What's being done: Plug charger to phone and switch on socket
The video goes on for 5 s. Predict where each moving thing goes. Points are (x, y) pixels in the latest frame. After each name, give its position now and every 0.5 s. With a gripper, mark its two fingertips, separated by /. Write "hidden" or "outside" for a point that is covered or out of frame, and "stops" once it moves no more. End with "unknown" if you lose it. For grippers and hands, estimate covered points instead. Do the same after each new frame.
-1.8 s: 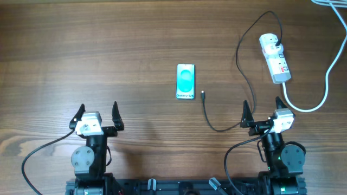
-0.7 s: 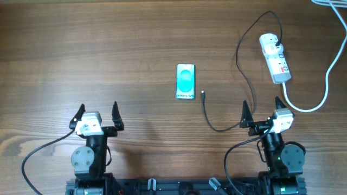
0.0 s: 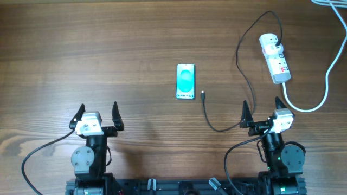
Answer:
robot's left gripper: (85, 105)/(115, 103) (116, 98)/(142, 114) (97, 82)/(128, 100) (130, 56)/(153, 58) (172, 63)/(201, 66) (171, 71)/(197, 70) (171, 75)/(196, 74) (171, 81)/(196, 80) (172, 81)/(195, 80) (174, 83)/(197, 83) (174, 83)/(197, 84)

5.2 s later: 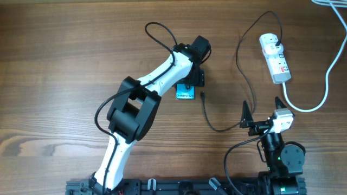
blue-screen smartphone: (185, 81) (185, 81) (185, 81) (185, 83) (184, 79) (181, 67) (165, 50) (162, 48) (164, 48) (167, 48) (167, 48)
robot's left gripper: (174, 83)/(197, 84) (175, 83)/(196, 84) (177, 83)/(194, 84) (177, 83)/(194, 84) (180, 86)/(196, 85) (180, 73)/(191, 62) (162, 57)/(165, 41) (161, 57)/(163, 38) (161, 56)/(163, 38) (166, 57)/(169, 38) (167, 56)/(169, 37)
robot's right gripper: (245, 102)/(275, 98) (245, 102)/(275, 98) (245, 102)/(275, 98) (245, 102)/(275, 98) (245, 102)/(275, 98) (245, 102)/(275, 98) (245, 102)/(274, 98) (267, 105)/(255, 97) (242, 82)/(259, 86) (192, 79)/(221, 77) (175, 78)/(205, 74)

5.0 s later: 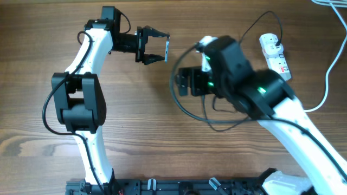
blue-screen smartphone: (167, 48) hidden hidden hidden hidden hidden hidden hidden (183, 48) stops
robot's left gripper: (167, 56)/(169, 37) (174, 61)/(178, 42) (177, 64)/(182, 45) (177, 64)/(182, 45) (178, 64)/(183, 46) (178, 65)/(183, 45) (179, 64)/(184, 45) (178, 64)/(184, 41) (176, 63)/(180, 36) (178, 59)/(180, 33) (179, 59)/(182, 38)
robot's right gripper: (175, 78)/(205, 74) (162, 66)/(191, 63) (171, 58)/(197, 60) (170, 55)/(190, 58) (175, 54)/(186, 55) (178, 53)/(185, 54) (181, 54)/(182, 54) (187, 51)/(187, 51) (188, 47)/(189, 48) (190, 53)/(190, 54) (188, 51)/(188, 52)

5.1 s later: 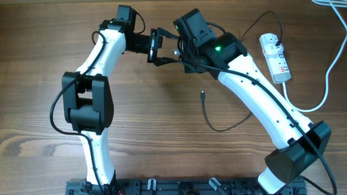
blue-screen smartphone: (183, 48) (182, 48) (180, 49) (180, 48) (179, 47) (173, 46) (162, 44) (139, 53) stops
robot's left gripper: (179, 59)/(182, 39) (181, 58)/(183, 41) (181, 55)/(183, 43) (181, 52)/(182, 46) (182, 47)/(182, 47) (171, 46)/(171, 45) (160, 44)/(160, 43) (138, 54)/(138, 54) stops
robot's right gripper: (188, 51)/(188, 52) (186, 54)/(186, 55) (186, 53)/(186, 54) (184, 50)/(184, 51) (179, 40)/(183, 58) (210, 35)/(240, 49) (205, 84)/(229, 84) (205, 103)/(216, 103) (201, 102)/(209, 102) stops

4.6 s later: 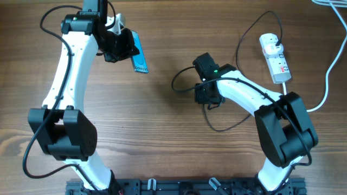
blue-screen smartphone: (138, 52) (138, 52) (138, 51) (138, 51) (138, 51) (141, 46) (164, 34) (177, 35) (184, 38) (181, 36) (181, 36)
black charger cable: (245, 79) (245, 79) (245, 79) (245, 79) (245, 79) (244, 78) (236, 73) (233, 70) (231, 68) stops
robot's left gripper: (137, 53)/(137, 53) (137, 53)/(137, 53) (137, 53)/(137, 53) (137, 53)/(137, 53) (137, 53)/(137, 53) (139, 49)/(139, 49) (165, 32)/(166, 31) (177, 36)/(178, 36) (186, 40)/(186, 40) (181, 38)/(181, 38) (182, 38)/(182, 38)
robot's right gripper: (202, 100)/(209, 100) (202, 100)/(209, 100) (200, 102)/(207, 102) (201, 102)/(208, 102) (203, 102)/(206, 102) (205, 103)/(205, 103) (189, 90)/(189, 90) (185, 85)/(185, 85) (184, 81)/(184, 81) (183, 79)/(183, 79) (183, 78)/(183, 78)

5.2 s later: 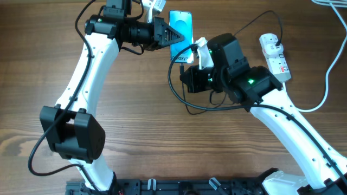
blue-screen smartphone: (181, 36) (181, 36) (180, 36) (179, 36) (178, 37) (176, 40) (178, 54) (183, 69) (184, 73) (181, 74) (184, 75)
black charger cable: (230, 66) (230, 66) (230, 66) (229, 65) (229, 66) (228, 67) (227, 71) (229, 76) (230, 77) (229, 77) (232, 77)
robot's left gripper: (182, 38)/(182, 38) (182, 38)/(182, 38) (182, 38)/(182, 38) (181, 39)/(181, 39) (178, 40)/(178, 40) (178, 43)/(178, 43) (175, 55)/(175, 55) (186, 75)/(186, 75) (184, 75)/(185, 75) (180, 75)/(183, 74) (172, 78)/(180, 76)
robot's right gripper: (182, 77)/(182, 77) (182, 77)/(183, 77) (182, 76)/(182, 76) (182, 75)/(182, 75) (178, 75)/(178, 75) (176, 70)/(182, 69) (194, 88)/(214, 89) (209, 84)/(237, 88) stops

